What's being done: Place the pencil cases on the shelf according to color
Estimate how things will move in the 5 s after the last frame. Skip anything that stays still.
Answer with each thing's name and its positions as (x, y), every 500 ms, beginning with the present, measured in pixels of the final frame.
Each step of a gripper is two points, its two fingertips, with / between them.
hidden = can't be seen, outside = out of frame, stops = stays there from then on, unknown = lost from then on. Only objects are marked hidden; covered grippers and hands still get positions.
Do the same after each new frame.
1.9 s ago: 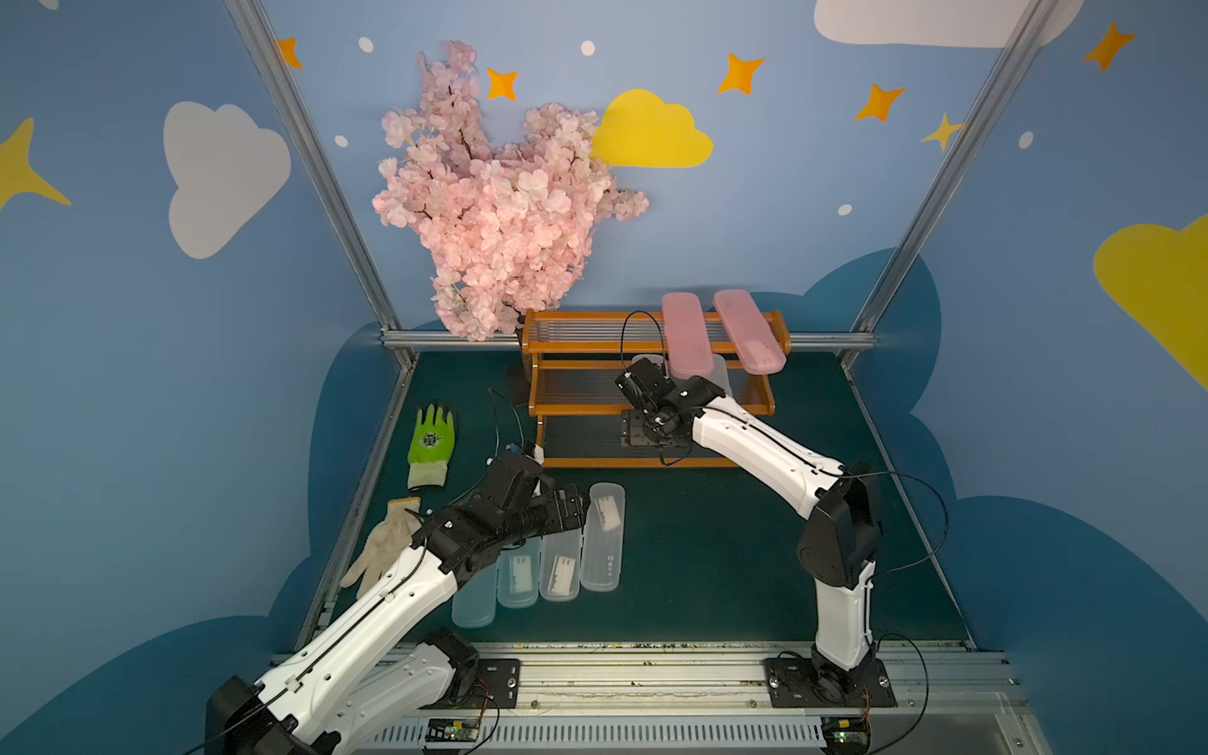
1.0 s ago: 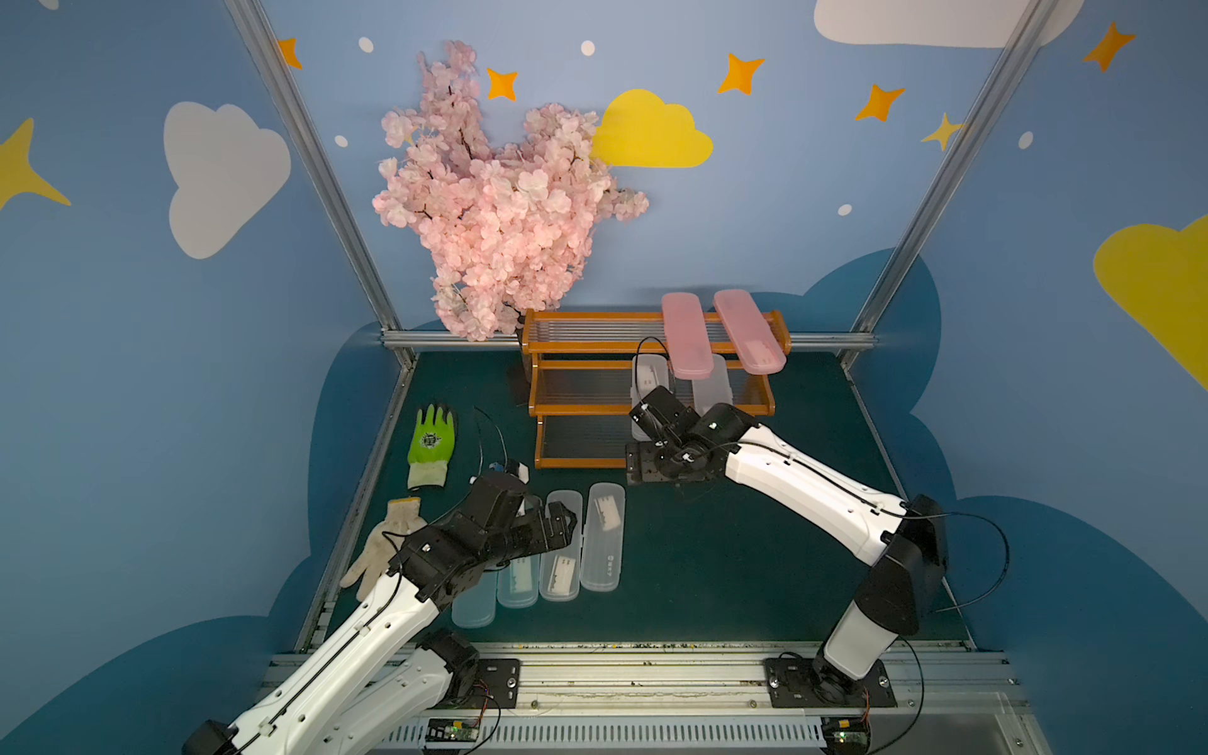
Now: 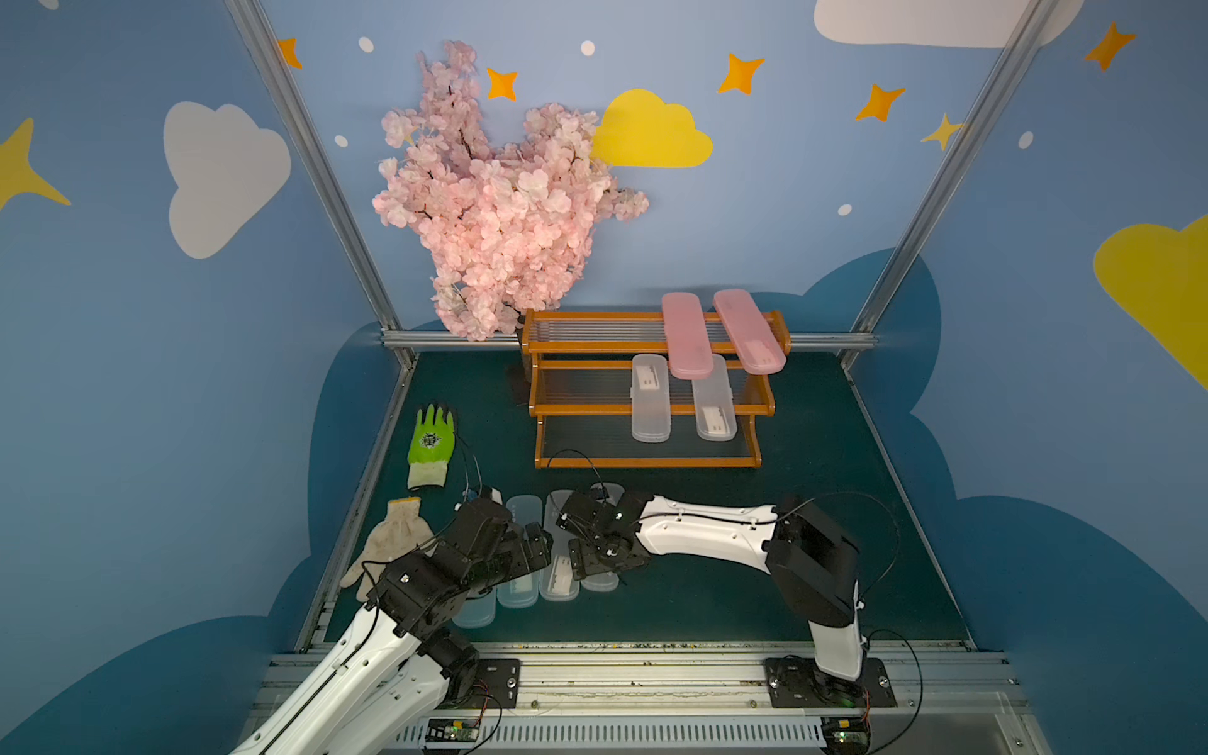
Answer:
clear pencil case: (602, 536) (602, 536) (614, 535) (620, 534) (621, 534) (623, 534) (634, 506) (622, 460) (606, 419) (606, 400) (606, 396)
robot's left gripper: (505, 557)/(550, 539) (512, 554)/(556, 536) (518, 548)/(562, 531) (516, 547)/(561, 529) (519, 551)/(564, 534) (525, 548)/(570, 531) (533, 541)/(578, 526) (525, 517)/(570, 502) (523, 523)/(569, 511) stops
robot's right gripper: (581, 566)/(625, 557) (584, 566)/(628, 558) (624, 571)/(668, 562) (609, 582)/(654, 568) (610, 576)/(655, 565) (619, 576)/(654, 566) (638, 560)/(675, 550) (611, 513)/(650, 505) (593, 461)/(630, 458) (592, 432)/(627, 433) (588, 418)/(626, 420)

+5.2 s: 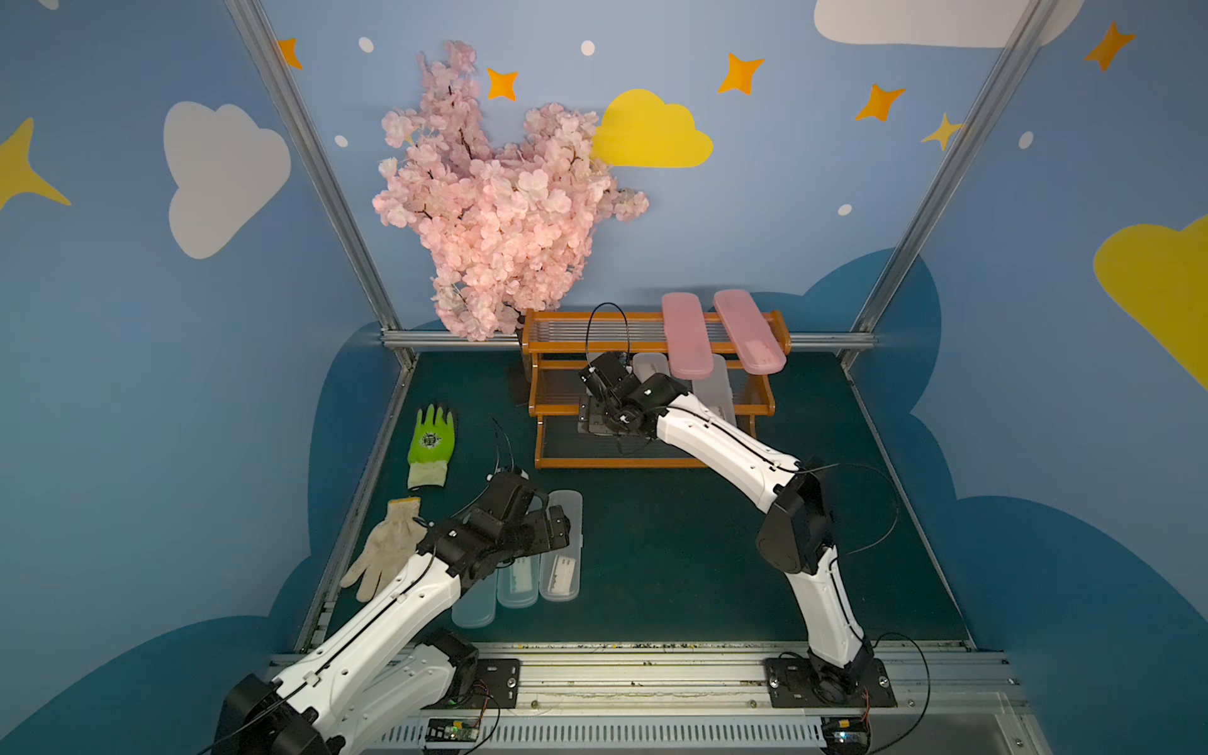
clear pencil case: (561, 545) (561, 545) (561, 545) (566, 543) (580, 538) stops
robot's left gripper: (523, 535)/(568, 523) (522, 543)/(567, 530) (521, 568)/(568, 555) (535, 569)/(582, 558) (567, 561)/(614, 555) (551, 546)/(599, 537) (499, 555)/(546, 536) (485, 558)/(531, 535) stops
robot's right gripper: (587, 416)/(628, 419) (587, 413)/(632, 416) (596, 484)/(642, 478) (640, 552)/(685, 542) (667, 567)/(714, 559) (651, 575)/(696, 564) (590, 587)/(634, 569) (582, 591)/(626, 571) (582, 589)/(624, 571) stops

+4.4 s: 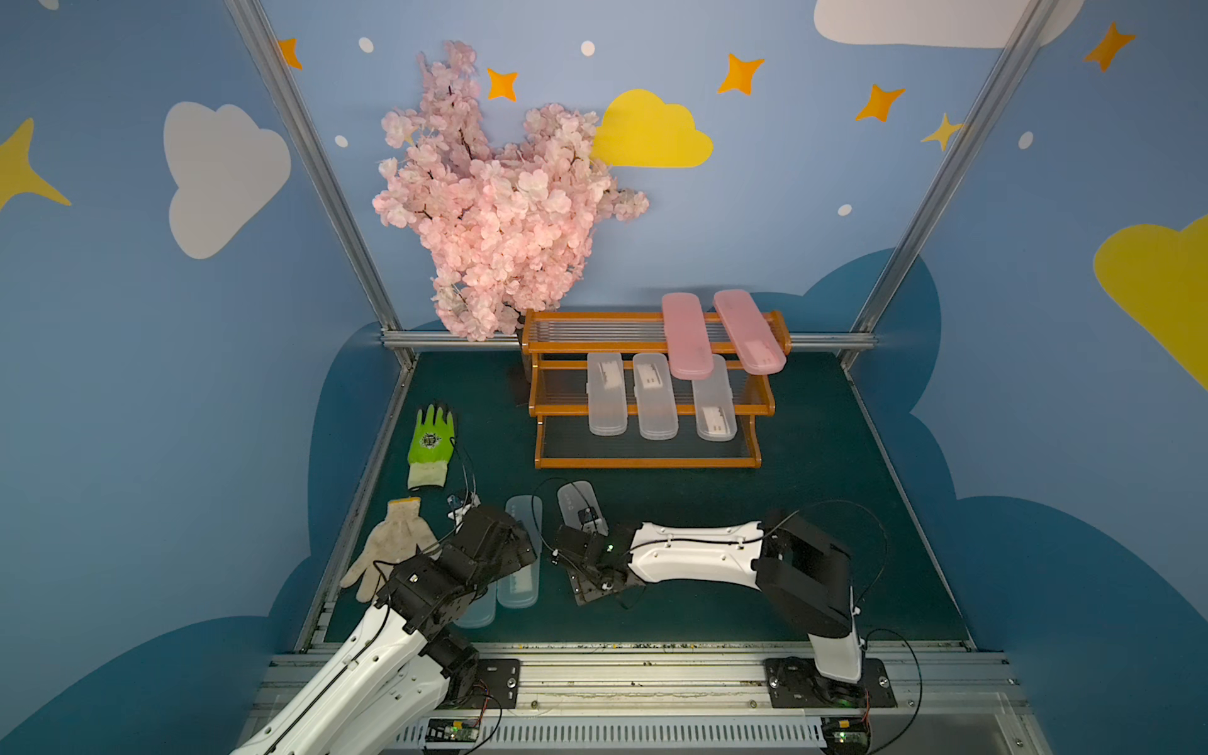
clear pencil case: (589, 532) (588, 532) (587, 532) (582, 512) (574, 472) (564, 420) (561, 401) stops
robot's left gripper: (479, 557)/(526, 535) (477, 558)/(525, 536) (471, 551)/(520, 529) (468, 542)/(517, 521) (468, 531)/(518, 510) (474, 522)/(523, 503) (478, 519)/(527, 501) (485, 528)/(533, 512) (491, 539)/(538, 521) (496, 561)/(541, 541) (493, 571)/(540, 551)
robot's right gripper: (584, 583)/(621, 568) (583, 581)/(627, 564) (579, 575)/(616, 562) (586, 565)/(621, 552) (575, 517)/(612, 505) (555, 463)/(591, 457) (546, 428)/(582, 427) (543, 418)/(580, 420) (534, 419)/(578, 421) (559, 450)/(606, 449) (623, 534)/(668, 529)

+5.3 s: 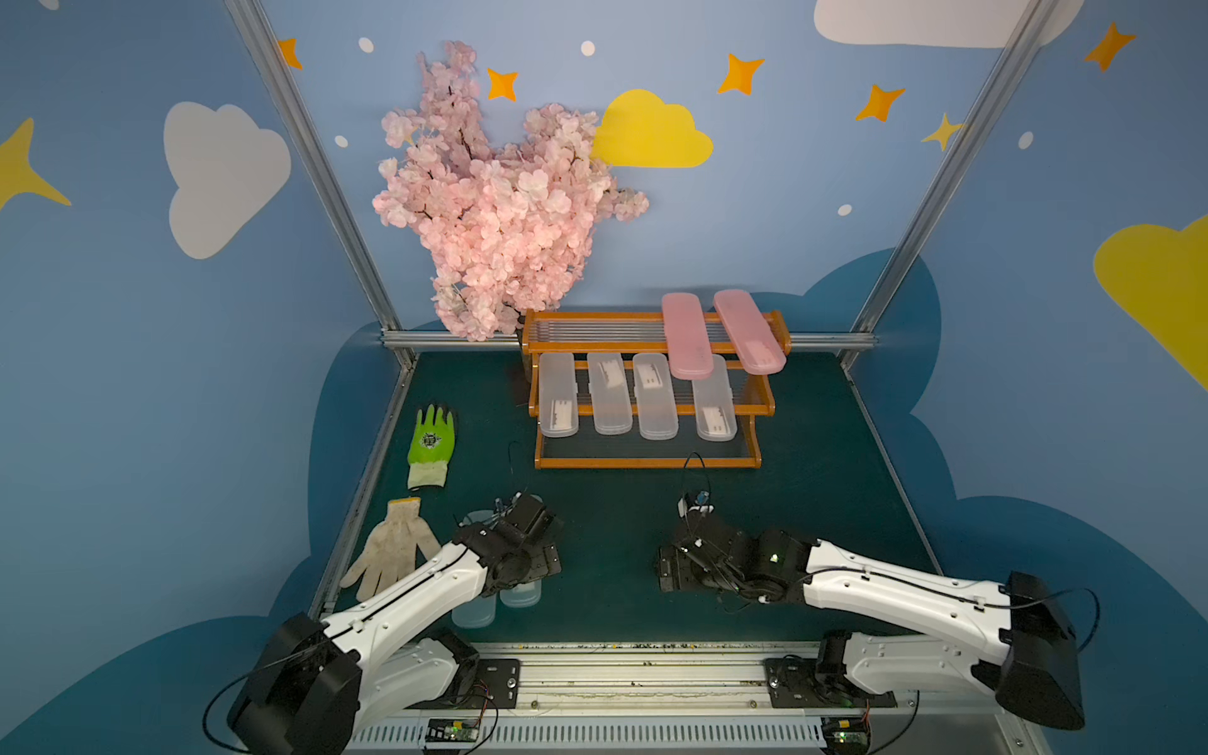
blue pencil case with white label: (523, 551) (548, 538) (559, 532) (559, 532) (559, 532) (559, 532) (559, 533) (559, 534) (571, 535) (605, 542) (647, 556)
plain blue pencil case: (478, 568) (478, 568) (478, 568) (478, 568) (478, 568) (478, 568) (478, 568) (478, 568) (483, 566) (500, 561) (524, 562)
robot's left gripper: (504, 576)/(551, 559) (563, 559)/(611, 552) (480, 557)/(526, 531) (454, 577)/(498, 545) (461, 575)/(504, 543) (470, 559)/(512, 531) (482, 548)/(522, 521) (450, 562)/(488, 526) (460, 564)/(498, 530) (483, 552)/(524, 527) (510, 553)/(555, 538)
robot's right gripper: (655, 564)/(699, 559) (679, 560)/(723, 556) (609, 556)/(653, 537) (544, 549)/(583, 525) (557, 545)/(595, 523) (574, 555)/(611, 537) (598, 570)/(637, 549) (551, 553)/(590, 530) (550, 546)/(585, 527) (594, 557)/(626, 542) (638, 569)/(672, 558)

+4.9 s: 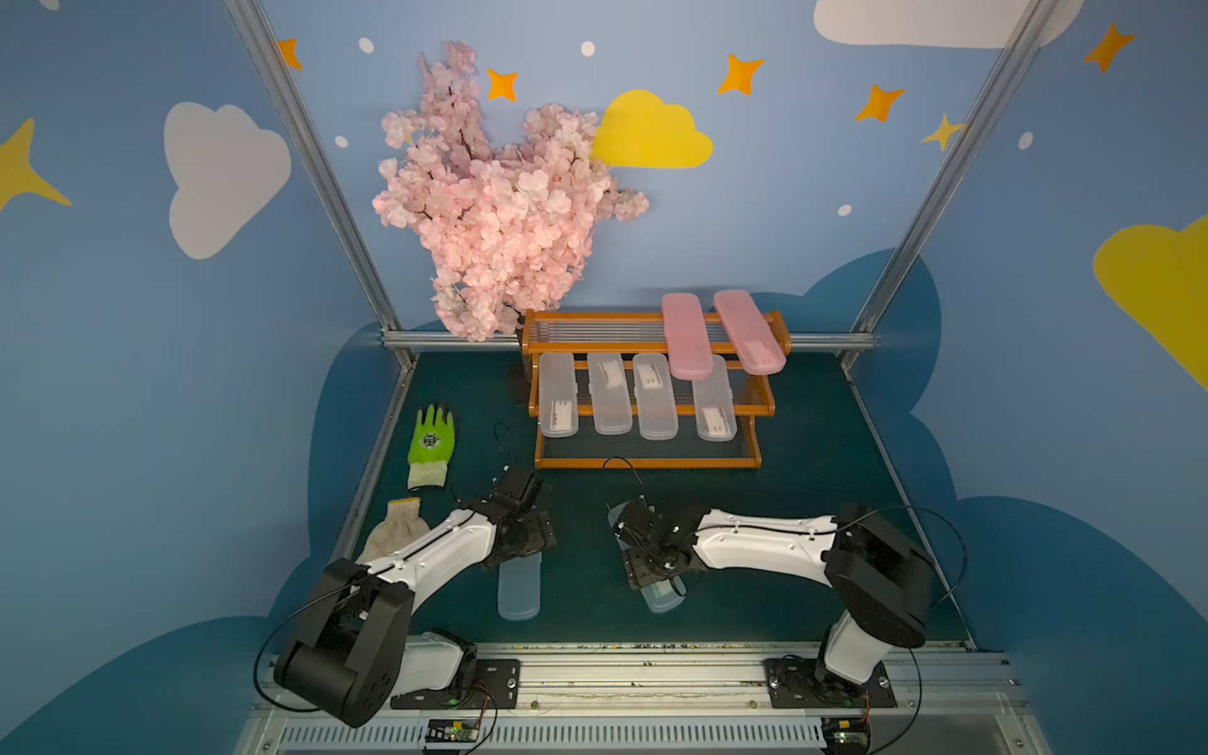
blue pencil case with white label: (646, 557) (652, 553) (659, 550) (661, 549) (661, 548) (672, 528) (686, 503) (690, 479) (680, 459) (674, 449) (668, 444)
plain blue pencil case: (521, 562) (537, 561) (554, 559) stops
robot's left gripper: (504, 554)/(548, 537) (536, 550)/(581, 544) (531, 543)/(578, 536) (511, 544)/(559, 534) (507, 546)/(555, 536) (520, 532)/(568, 521) (532, 532)/(578, 523) (530, 537)/(576, 528) (536, 543)/(582, 535) stops
robot's right gripper: (634, 570)/(668, 558) (646, 561)/(686, 552) (658, 574)/(704, 561) (661, 599)/(707, 585) (662, 593)/(702, 583) (694, 580)/(731, 575) (705, 547)/(742, 546) (683, 525)/(718, 525) (672, 495)/(705, 497) (665, 483)/(698, 484) (655, 479)/(692, 480)

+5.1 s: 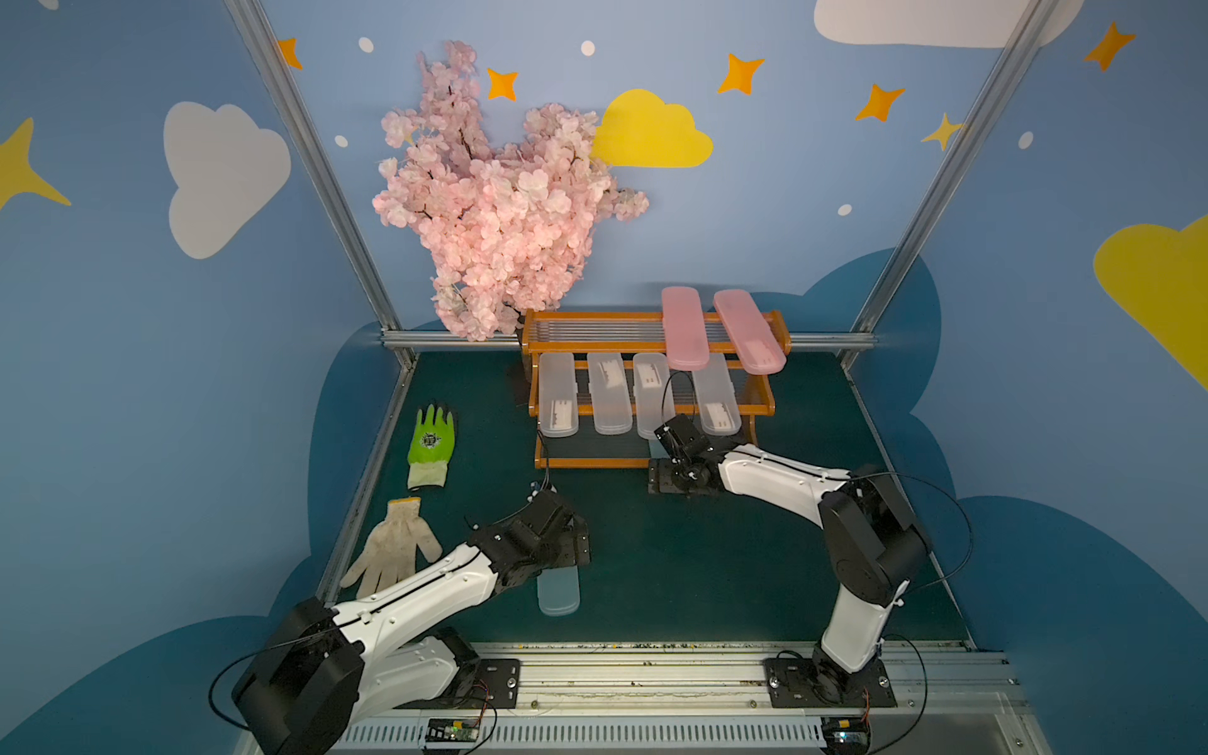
plain blue pencil case: (557, 559) (557, 559) (557, 559) (557, 559) (557, 559) (566, 556) (589, 549) (602, 544) (602, 544) (604, 542) (624, 521)
robot's left gripper: (543, 546)/(588, 539) (537, 549)/(582, 542) (530, 552)/(576, 544) (527, 558)/(573, 551) (529, 557)/(574, 551) (533, 571)/(579, 563) (590, 561)/(636, 562) (536, 555)/(585, 547) (496, 559)/(544, 543) stops
robot's right gripper: (653, 480)/(692, 481) (656, 491)/(698, 492) (684, 514)/(698, 515) (671, 496)/(679, 497) (666, 485)/(674, 486) (669, 491)/(688, 494) (672, 522)/(707, 524) (632, 568)/(673, 552) (602, 576)/(641, 554) (609, 583)/(644, 563) (632, 575)/(664, 559)

